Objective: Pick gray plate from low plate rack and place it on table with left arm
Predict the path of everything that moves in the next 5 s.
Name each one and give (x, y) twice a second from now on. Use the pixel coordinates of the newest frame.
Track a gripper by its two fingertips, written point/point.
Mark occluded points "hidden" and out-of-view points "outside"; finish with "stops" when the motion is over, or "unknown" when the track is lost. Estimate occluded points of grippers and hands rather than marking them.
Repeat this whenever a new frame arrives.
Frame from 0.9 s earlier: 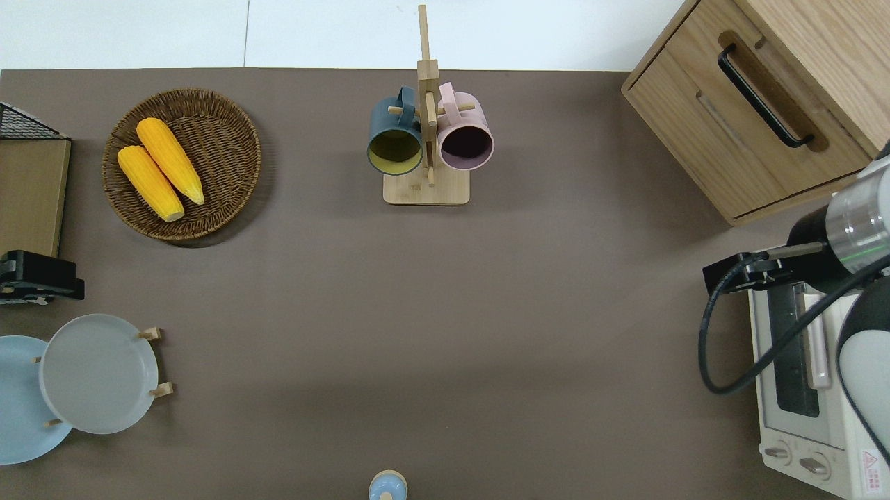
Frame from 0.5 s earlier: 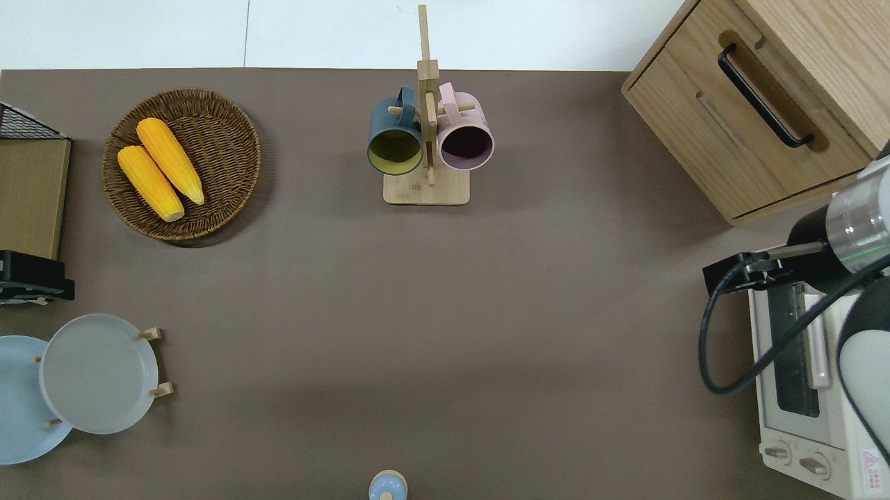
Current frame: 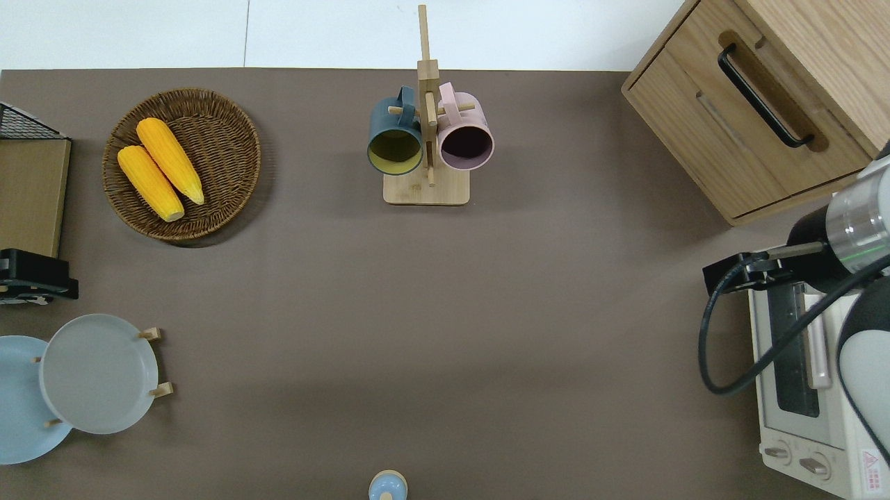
gray plate: (99, 374) (99, 374) (99, 374) (99, 374) (99, 374) (96, 374) (72, 377) (84, 374) (170, 354) (219, 351) (248, 368)
robot's left gripper: (71, 292)/outside (82, 308)/outside (80, 351)/outside (82, 387)/(9, 390) (65, 391)/(32, 393) (57, 389)/(43, 389) (27, 388)/(16, 389) (30, 387)/(19, 388) (120, 368)/(111, 369) (175, 364)/(167, 365) (207, 381)/(200, 382)

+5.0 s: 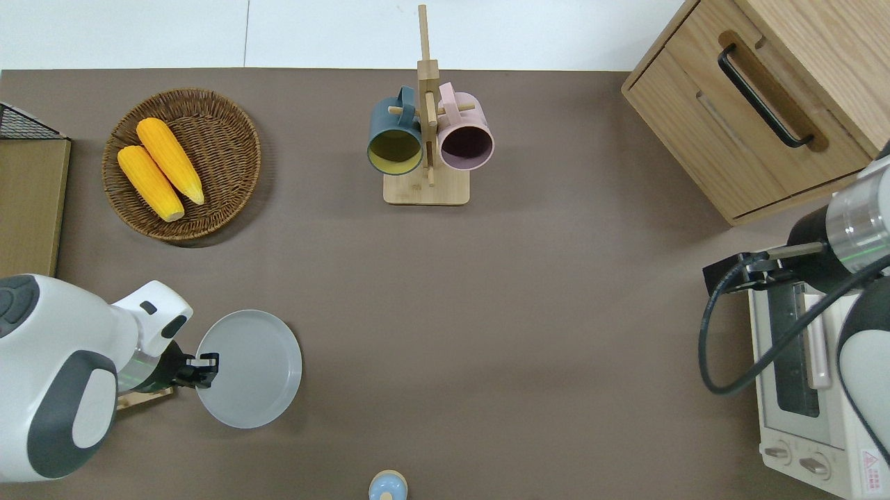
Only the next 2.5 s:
gray plate: (248, 368) (261, 364) (274, 360) (282, 357) stops
robot's left gripper: (207, 381)/(200, 382) (232, 376)/(222, 379) (253, 371)/(203, 386) (212, 335)/(153, 355) (131, 315)/(56, 332) (98, 315)/(14, 329)

